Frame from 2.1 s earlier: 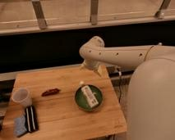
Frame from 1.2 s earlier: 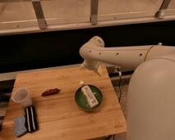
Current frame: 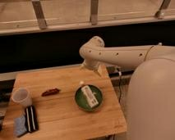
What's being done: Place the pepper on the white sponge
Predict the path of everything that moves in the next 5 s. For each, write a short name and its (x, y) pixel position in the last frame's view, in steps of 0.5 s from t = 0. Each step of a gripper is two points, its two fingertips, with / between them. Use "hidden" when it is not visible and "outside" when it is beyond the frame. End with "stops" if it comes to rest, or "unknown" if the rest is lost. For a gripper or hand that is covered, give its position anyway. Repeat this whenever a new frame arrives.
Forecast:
robot's right gripper: (82, 70)/(99, 75) (82, 69)/(99, 74) (75, 69)/(92, 73) (73, 70)/(90, 73) (69, 71)/(86, 75) (51, 79)/(70, 84) (51, 80)/(70, 84) (43, 85)/(62, 88) (43, 88)/(61, 91) (41, 91)/(58, 95) (39, 92)/(55, 97)

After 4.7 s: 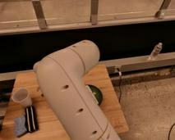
dark red chili pepper: (51, 92) hidden hidden hidden hidden (43, 92) (39, 91) (35, 101) (31, 105) (26, 107) (10, 116)
robot's right gripper: (40, 92)/(57, 96) (40, 92)/(56, 97) (45, 90)/(60, 95) (49, 93)/(56, 95) (52, 94)/(53, 94) (46, 89)/(47, 89) (43, 85)/(44, 85) (36, 95)/(37, 95) (32, 99)/(33, 99) (27, 101)/(29, 101) (7, 111)/(9, 111)

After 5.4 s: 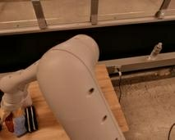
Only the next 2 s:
dark red chili pepper: (10, 122) (13, 123) (16, 123) (17, 123) (19, 123)
robot's right gripper: (7, 120)/(9, 119) (10, 121)/(12, 121) (13, 123)/(18, 121) (9, 124)/(28, 119) (5, 125)/(26, 119)

